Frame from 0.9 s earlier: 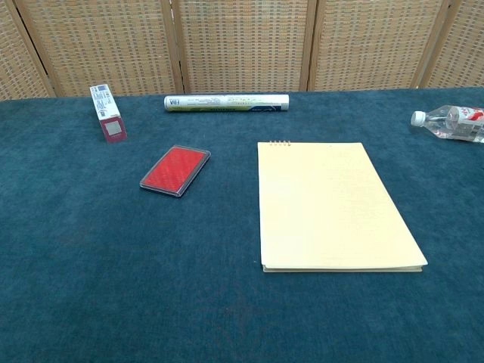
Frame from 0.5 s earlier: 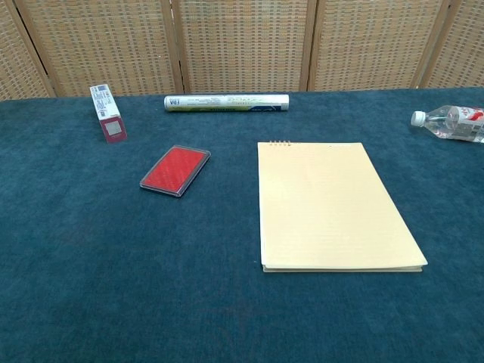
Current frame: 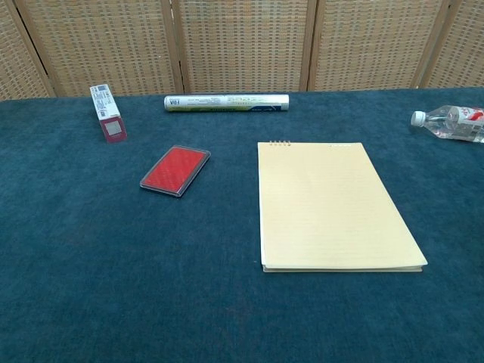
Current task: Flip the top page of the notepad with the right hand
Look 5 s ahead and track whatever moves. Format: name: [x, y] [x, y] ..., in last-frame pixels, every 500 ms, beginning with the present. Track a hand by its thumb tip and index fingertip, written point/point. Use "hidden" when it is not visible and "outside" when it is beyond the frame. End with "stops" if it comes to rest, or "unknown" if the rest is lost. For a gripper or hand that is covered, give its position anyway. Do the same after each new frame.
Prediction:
yellow spiral notepad: [335, 208] [335, 208] [335, 208] [335, 208] [335, 208] [331, 204] [318, 192] [311, 188] [313, 192] [326, 212] [347, 236]
five-fingered robot hand: outside [476, 241]/[428, 182] [438, 252]/[392, 203] [401, 275]/[355, 228] [390, 273]/[348, 228] [382, 261]/[343, 218] [368, 226]/[333, 181] [348, 222]/[312, 181] [343, 217]/[314, 188] [368, 216]/[350, 200] [395, 213]/[381, 204]

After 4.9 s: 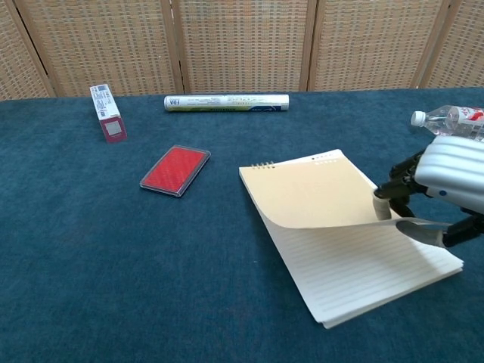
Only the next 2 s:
yellow spiral notepad: [344, 236] [360, 237] [334, 197] [327, 200] [330, 221]
five-fingered robot hand: [397, 225]/[384, 219] [386, 164]/[368, 147] [299, 55]/[289, 41] [261, 45]/[247, 20] [266, 37]/[261, 0]

